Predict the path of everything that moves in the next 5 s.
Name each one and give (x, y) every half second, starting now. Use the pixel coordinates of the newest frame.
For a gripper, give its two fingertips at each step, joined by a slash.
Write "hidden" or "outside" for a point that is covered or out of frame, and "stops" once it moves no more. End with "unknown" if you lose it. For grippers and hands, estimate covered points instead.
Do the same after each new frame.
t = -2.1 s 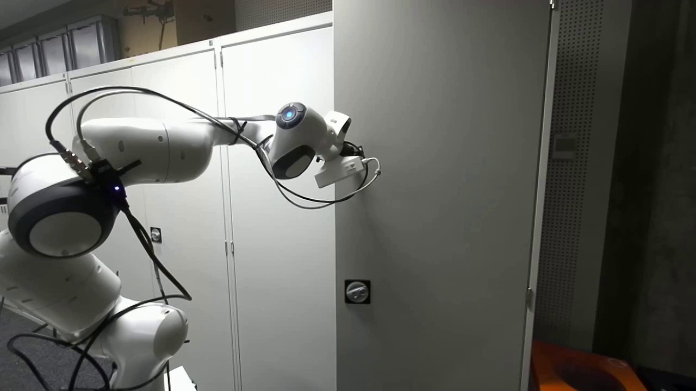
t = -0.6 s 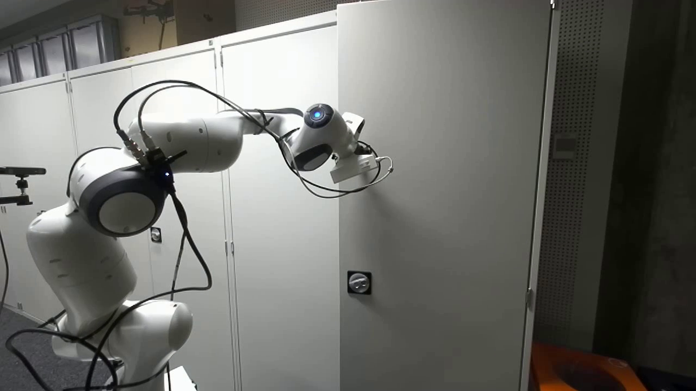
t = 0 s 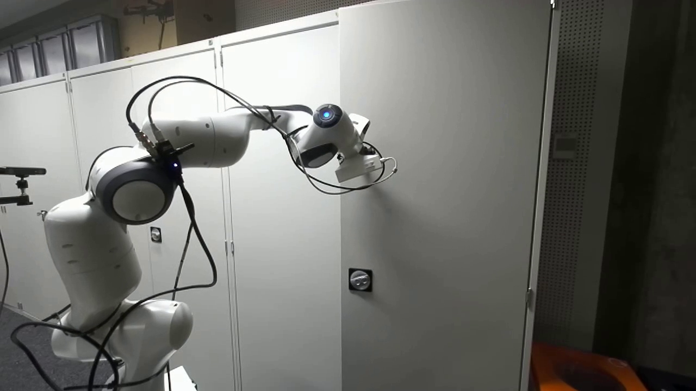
gripper: (364, 167)/(364, 167) (366, 169)/(366, 169) (369, 170)/(369, 170) (370, 169)/(369, 169) (371, 170)/(371, 170) (375, 169)/(375, 169) (379, 167)/(378, 168) (379, 167)/(379, 168) (380, 170)/(380, 170) (382, 172)/(381, 172) (372, 179)/(372, 179)

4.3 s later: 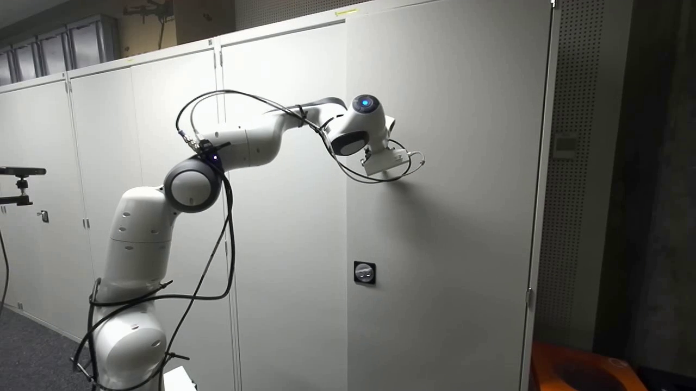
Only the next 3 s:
gripper: (382, 171)/(382, 171) (376, 176)/(376, 176) (358, 189)/(358, 189) (318, 206)/(318, 206) (315, 218)/(315, 218) (327, 214)/(327, 214) (336, 213)/(332, 212)

